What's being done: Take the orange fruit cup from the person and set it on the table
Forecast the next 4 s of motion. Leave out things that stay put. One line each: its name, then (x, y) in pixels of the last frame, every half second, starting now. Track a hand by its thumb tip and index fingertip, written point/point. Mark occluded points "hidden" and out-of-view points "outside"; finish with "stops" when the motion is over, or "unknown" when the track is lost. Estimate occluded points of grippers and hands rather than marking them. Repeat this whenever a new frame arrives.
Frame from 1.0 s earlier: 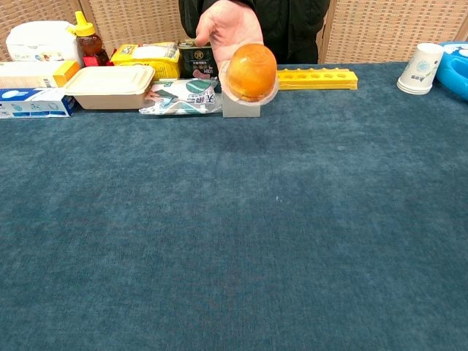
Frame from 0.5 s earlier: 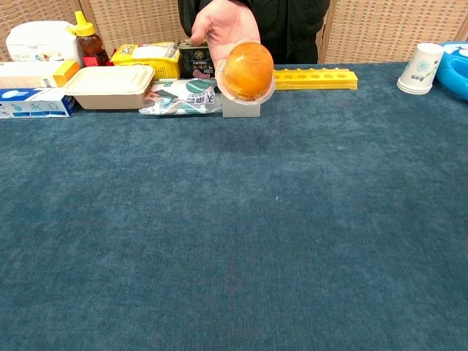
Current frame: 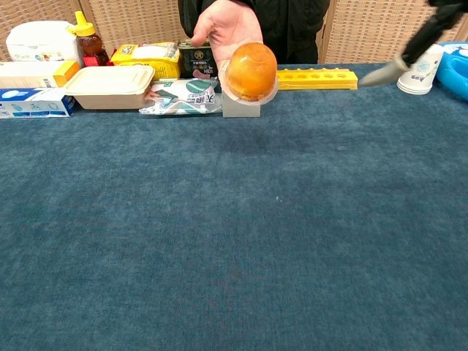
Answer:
orange fruit cup: (250, 74) (251, 71) (252, 71) (264, 63) (298, 72) (333, 130) (328, 170) stops
human hand on the left: (195, 45)/(238, 97) (187, 43)/(239, 96) (184, 45)/(241, 97) (187, 42)/(244, 94) (181, 30)/(240, 87) (169, 27)/(228, 86) (167, 25)/(226, 84) (168, 24)/(226, 81) (160, 24)/(218, 78)
right robot hand: (360, 83)/(336, 0) (286, 102)/(247, 29) (265, 94)/(241, 44) (267, 78)/(252, 38) (305, 89)/(285, 47) (344, 146)/(317, 106) (347, 176)/(312, 131) (389, 144)/(344, 75) outside

